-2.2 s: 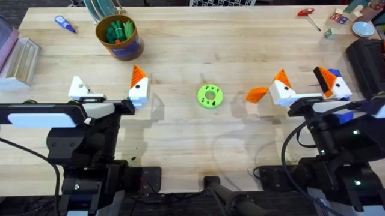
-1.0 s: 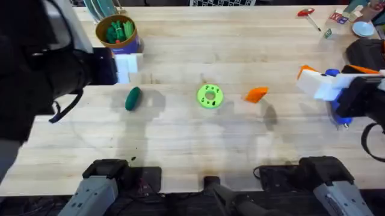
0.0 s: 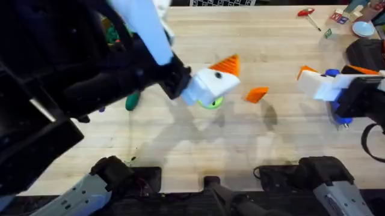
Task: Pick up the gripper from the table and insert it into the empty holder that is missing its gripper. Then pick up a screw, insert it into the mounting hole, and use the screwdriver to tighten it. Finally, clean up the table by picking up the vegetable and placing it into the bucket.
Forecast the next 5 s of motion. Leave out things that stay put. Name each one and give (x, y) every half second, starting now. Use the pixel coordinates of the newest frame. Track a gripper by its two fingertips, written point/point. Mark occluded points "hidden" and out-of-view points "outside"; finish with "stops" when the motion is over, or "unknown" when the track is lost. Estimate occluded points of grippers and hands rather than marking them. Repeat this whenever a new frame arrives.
left gripper: (174, 0)/(237, 55) (206, 11)/(263, 79) (221, 2)/(276, 65) (186, 68)/(232, 118) (174, 86)/(219, 127) (174, 88)/(218, 128) stops
right gripper: (303, 66)/(346, 65) (303, 66)/(346, 65) (303, 66)/(346, 65) (303, 66)/(346, 65) (303, 66)/(346, 65) (303, 66)/(346, 65) (303, 66)/(346, 65) (304, 63)/(347, 63) (290, 69)/(328, 68) (272, 81)/(302, 77) (260, 94)/(283, 83)

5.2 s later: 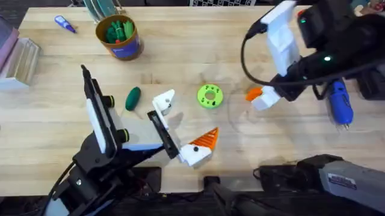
orange gripper finger: (257, 95) (257, 95) (257, 95) (264, 85) (251, 79) (217, 87) (203, 100) (194, 103) (185, 106) (181, 102) (171, 97)
left gripper: (174, 90)/(218, 127) (174, 90)/(218, 127) (174, 90)/(218, 127) (174, 90)/(218, 127) (174, 90)/(218, 127) (174, 90)/(218, 127) (174, 90)/(218, 126) (173, 89)/(217, 126) (172, 89)/(217, 125) (170, 88)/(215, 122) (163, 86)/(211, 114)
right gripper: (254, 100)/(275, 85) (255, 98)/(268, 87) (257, 95)/(262, 91) (263, 84)/(267, 80) (246, 80)/(250, 77) (209, 92)/(212, 91) (195, 107)/(198, 106) (187, 111)/(190, 110) (179, 114)/(182, 113) (174, 109)/(177, 108) (163, 103)/(166, 102)

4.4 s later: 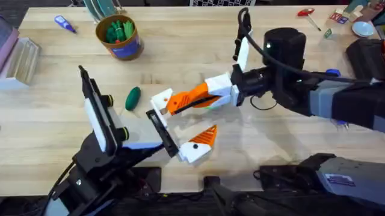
orange gripper finger: (183, 103) (171, 98) (168, 94) (167, 93) (168, 94) (170, 96) (175, 99) (179, 101) stops
left gripper: (171, 88)/(216, 124) (164, 86)/(211, 115) (160, 85)/(208, 110) (158, 84)/(207, 108) (159, 84)/(208, 110) (163, 85)/(211, 114) (179, 91)/(215, 122) (198, 97)/(218, 128) stops
right gripper: (176, 110)/(179, 109) (164, 104)/(167, 103) (162, 100)/(165, 100) (160, 99)/(163, 99) (161, 100)/(164, 99) (164, 97)/(167, 101) (170, 91)/(173, 99) (184, 81)/(189, 88) (207, 63)/(214, 74) (230, 46)/(239, 59) (213, 102)/(227, 96)

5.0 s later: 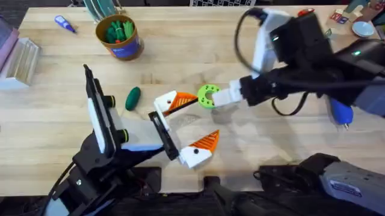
lime green ring screw holder: (210, 96) (210, 96) (210, 96) (208, 96) (210, 94) (216, 91) stops
right gripper: (213, 102)/(227, 96) (211, 106)/(220, 98) (210, 106)/(218, 99) (209, 105)/(215, 100) (211, 102)/(214, 99) (215, 94)/(218, 91) (220, 70)/(223, 68) (195, 74)/(197, 72) (172, 94)/(175, 92) (168, 98)/(171, 96) (168, 99)/(171, 97)

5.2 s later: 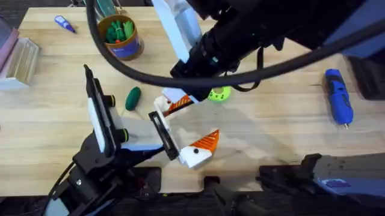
orange gripper finger: (180, 102) (180, 102) (180, 102) (180, 102) (180, 103) (181, 103) (185, 110) (190, 116) stops
left gripper: (199, 98)/(219, 130) (199, 98)/(219, 130) (199, 98)/(219, 130) (198, 99)/(219, 129) (198, 99)/(218, 129) (199, 100)/(218, 128) (203, 106)/(213, 121) (208, 112)/(209, 113) stops
right gripper: (168, 99)/(171, 97) (167, 101)/(169, 100) (168, 102)/(170, 100) (166, 102)/(169, 100) (164, 106)/(170, 100) (165, 118)/(183, 96) (205, 123)/(223, 99) (244, 127)/(264, 101) (236, 113)/(263, 96) (259, 78)/(283, 69) (299, 65)/(335, 77)

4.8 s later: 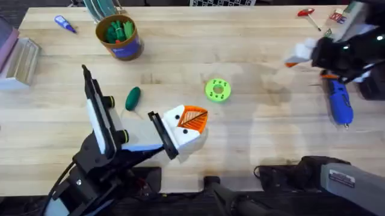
blue electric screwdriver: (339, 98) (339, 98) (339, 98) (339, 98) (339, 98) (339, 98) (334, 95) (332, 87) (345, 60) (325, 45) (280, 32)
right gripper: (286, 65)/(321, 76) (319, 66)/(356, 80) (322, 79)/(360, 84) (316, 83)/(354, 86) (316, 85)/(349, 86) (318, 86)/(345, 87) (319, 83)/(343, 86) (322, 75)/(344, 80) (338, 47)/(358, 55) (325, 25)/(343, 36) (287, 6)/(305, 19)

